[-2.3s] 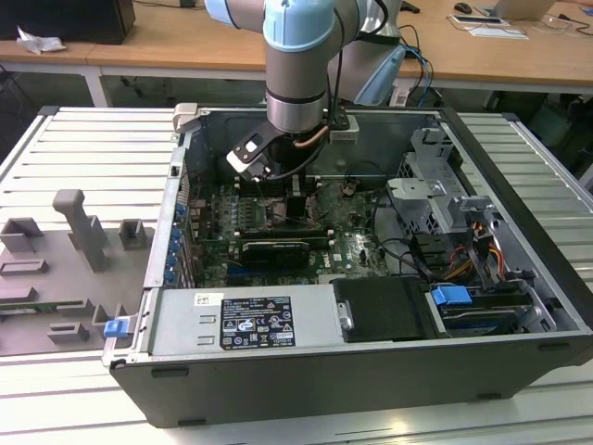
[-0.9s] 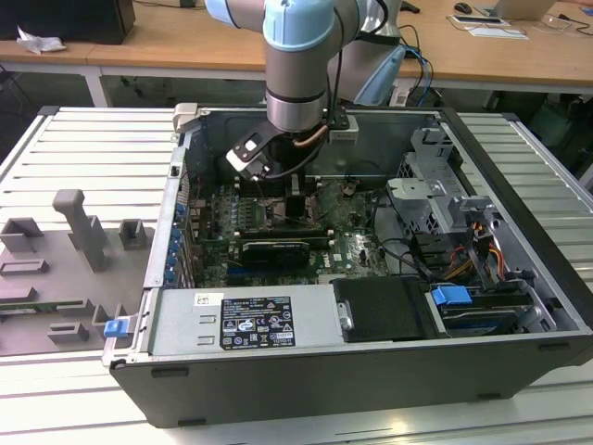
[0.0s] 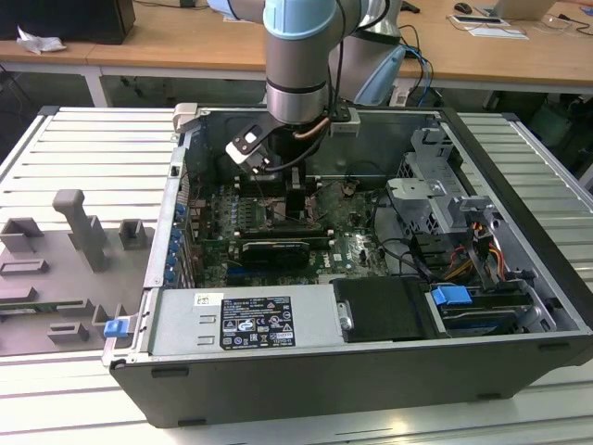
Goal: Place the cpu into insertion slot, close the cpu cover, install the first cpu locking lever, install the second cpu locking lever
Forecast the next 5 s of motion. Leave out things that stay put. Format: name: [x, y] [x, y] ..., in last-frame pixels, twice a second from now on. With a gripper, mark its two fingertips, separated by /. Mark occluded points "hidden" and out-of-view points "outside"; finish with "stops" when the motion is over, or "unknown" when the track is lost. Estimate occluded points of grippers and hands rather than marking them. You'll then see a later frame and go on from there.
gripper: [300, 230]/[298, 208] [300, 228]/[298, 212] [299, 221]/[299, 220] [299, 220]/[299, 220] [299, 219]/[299, 219] [299, 218]/[299, 218] [300, 214]/[300, 213] [301, 205]/[301, 205] [308, 202]/[308, 201] [322, 202]/[322, 201] [333, 201]/[333, 201]

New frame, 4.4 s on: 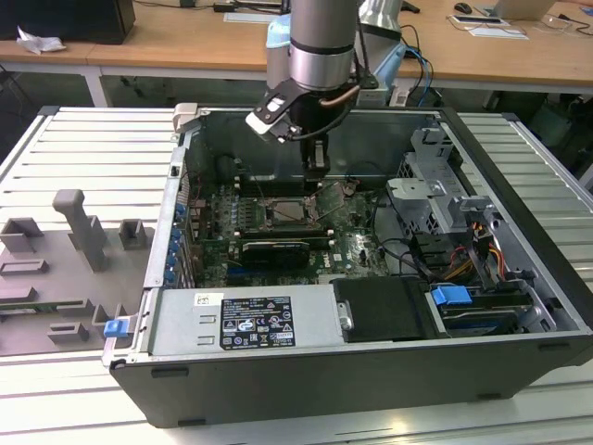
gripper: [318, 202]/[318, 201] [331, 201]/[331, 201] [335, 201]/[335, 201] [346, 200]/[346, 200] [352, 201]/[352, 201] [357, 200]/[357, 200] [362, 201]/[362, 201] [361, 204]/[361, 203] [357, 204]/[357, 203] [349, 204]/[349, 204] [341, 204]/[341, 204]

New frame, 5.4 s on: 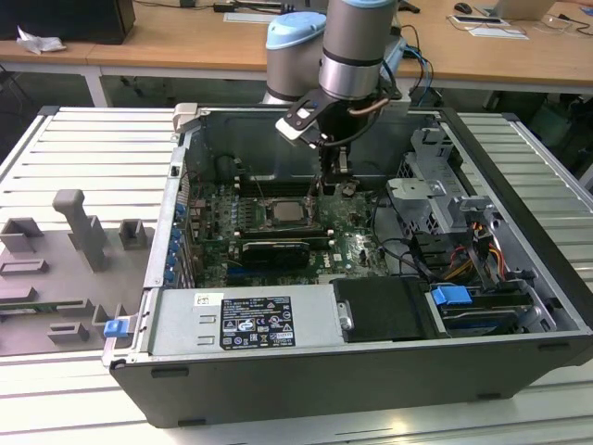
metal CPU socket cover: [313, 196] [305, 201] [297, 207] [290, 211] stops
gripper: [335, 205]/[335, 205] [328, 207]/[327, 207] [320, 208]/[320, 208] [315, 210]/[315, 210] [308, 214]/[308, 214] [304, 216]/[304, 216] [301, 216]/[301, 216] [300, 216]/[300, 216] [301, 212]/[301, 211] [301, 205]/[301, 205] [302, 199]/[302, 199]

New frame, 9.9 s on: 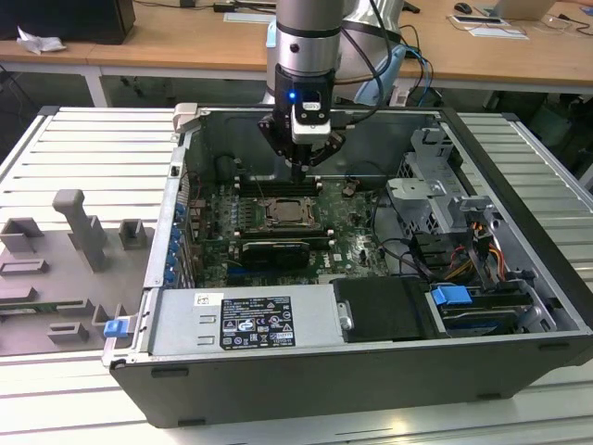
gripper: [306, 193]/[305, 193] [306, 193]/[306, 193] [306, 193]/[306, 193] [306, 193]/[306, 193] [307, 193]/[306, 193] [304, 196]/[304, 196] [299, 197]/[298, 197] [291, 198]/[290, 198] [281, 198]/[281, 198] [271, 199]/[271, 199] [267, 199]/[267, 199]

